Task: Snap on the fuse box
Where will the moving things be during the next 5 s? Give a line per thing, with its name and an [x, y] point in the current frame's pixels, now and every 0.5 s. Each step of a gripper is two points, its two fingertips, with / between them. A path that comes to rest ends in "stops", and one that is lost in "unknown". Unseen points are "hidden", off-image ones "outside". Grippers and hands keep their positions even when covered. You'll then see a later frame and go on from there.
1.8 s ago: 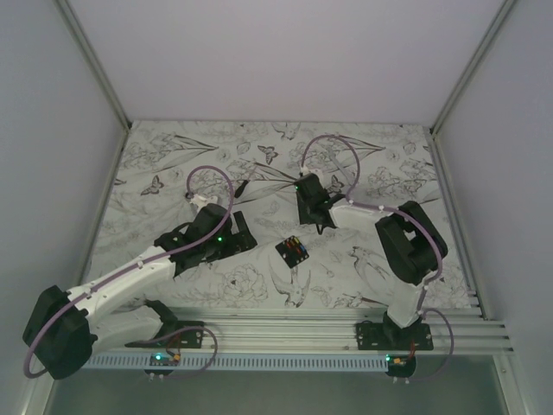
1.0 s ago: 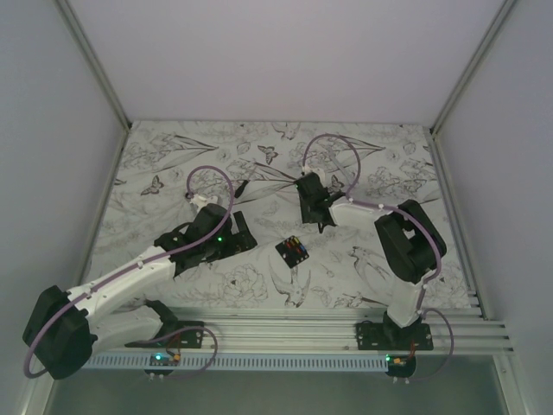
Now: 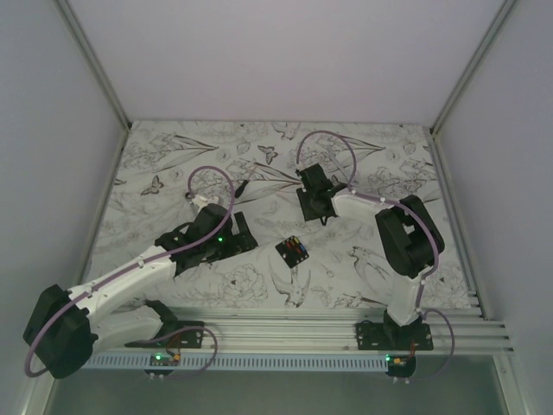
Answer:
small red fuse: hidden hidden hidden hidden hidden [272, 222] [270, 221] [266, 220] [261, 219] stops
left gripper: [257, 246]/[239, 213] [261, 243]/[245, 209] [272, 229]/[253, 195] [277, 219]/[259, 191] [274, 220]/[264, 203] [271, 221]/[268, 216] [269, 221]/[269, 218] [265, 220]/[265, 217] [260, 219]/[260, 216] stops
right gripper: [306, 220]/[298, 189] [310, 224]/[301, 194] [302, 223]/[301, 196] [289, 219]/[292, 199] [281, 221]/[282, 207] [273, 222]/[271, 215] [277, 235]/[277, 224] [270, 230]/[274, 219] [265, 223]/[269, 210] [263, 226]/[265, 213] [262, 224]/[264, 214]

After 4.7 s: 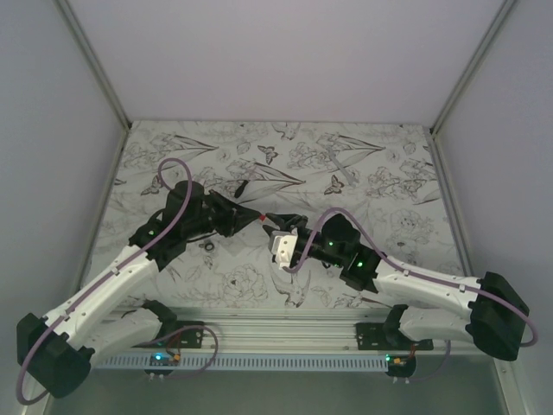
small red fuse: [262, 217] [262, 216] hidden hidden hidden [288, 245] [288, 245] [288, 245] [288, 245] hidden hidden
left gripper: [261, 218]/[261, 214] [261, 217]/[261, 214] [251, 223]/[255, 217] [236, 233]/[245, 221] [237, 238]/[229, 215] [240, 240]/[222, 209] stops
right gripper: [263, 227]/[265, 214] [261, 223]/[263, 214] [267, 226]/[269, 220] [277, 234]/[278, 228] [288, 238]/[284, 232] [292, 245]/[287, 240] stops

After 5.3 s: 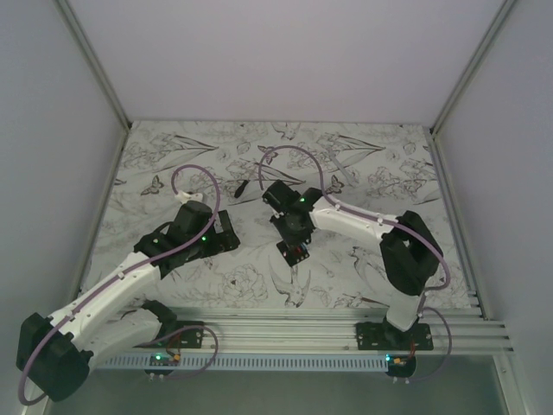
left gripper: [239, 243]/[225, 211] [239, 243]/[225, 211] [240, 243]/[225, 211] [240, 243]/[225, 211] [240, 243]/[225, 211] [240, 242]/[224, 209] [224, 239]/[205, 206] [209, 240]/[186, 208] [205, 243]/[180, 213] [215, 245]/[191, 213] [234, 247]/[213, 212]
right gripper: [293, 246]/[287, 242] [294, 250]/[289, 246] [294, 250]/[288, 246] [293, 249]/[288, 245] [293, 250]/[288, 245] [291, 249]/[279, 231] [272, 251]/[252, 223] [248, 255]/[227, 227] [236, 256]/[215, 230] [256, 253]/[236, 225] [289, 249]/[272, 221]

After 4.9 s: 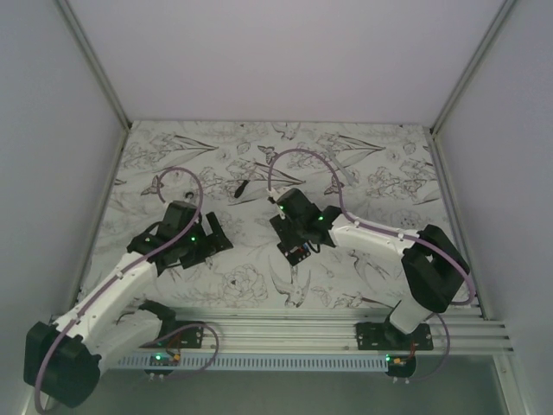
small red fuse: hidden hidden hidden [292, 246] [292, 246] [292, 246] [291, 246] [289, 246] [287, 251] [283, 254] [281, 255]
clear plastic cover: hidden hidden hidden [296, 249] [296, 249] [295, 249] [295, 249] [293, 249] [291, 254] [288, 257] [287, 257]
black fuse box: [294, 251] [294, 251] [295, 252] [295, 252] [295, 252] [294, 251] [293, 251] [291, 251] [289, 256] [287, 259] [286, 259]
left gripper: [232, 247]/[211, 213] [239, 247]/[220, 211] [244, 246]/[225, 210] [255, 242]/[239, 205] [272, 239]/[259, 202] [286, 241]/[277, 212] [288, 246]/[284, 237] [284, 245]/[283, 237] [278, 250]/[280, 244] [272, 255]/[278, 248] [272, 255]/[281, 248]
right gripper: [288, 248]/[270, 220] [292, 252]/[275, 223] [295, 252]/[280, 223] [300, 245]/[292, 213] [302, 242]/[301, 208] [300, 242]/[305, 209] [300, 243]/[304, 209] [296, 243]/[299, 208] [290, 245]/[291, 210] [293, 250]/[293, 215] [297, 254]/[297, 218]

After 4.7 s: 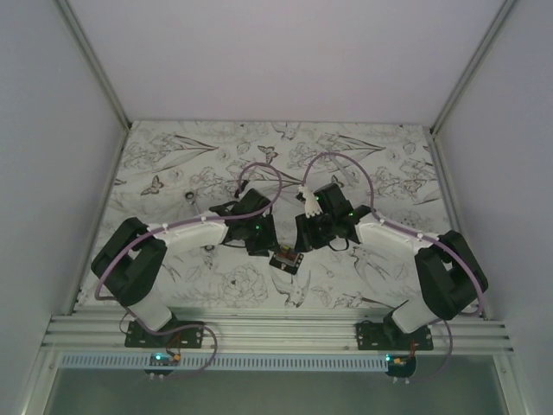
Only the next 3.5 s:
left gripper: [269, 256]/[277, 247] [274, 254]/[283, 249] [277, 253]/[286, 249] [279, 253]/[288, 248] [211, 230]/[246, 224] [135, 208]/[192, 198] [145, 209]/[192, 200] [152, 201]/[198, 198]
right gripper: [297, 252]/[297, 217] [297, 255]/[297, 219] [297, 256]/[297, 220] [297, 254]/[296, 220] [327, 236]/[350, 218] [364, 227]/[413, 230] [364, 222]/[413, 224] [363, 221]/[412, 221]

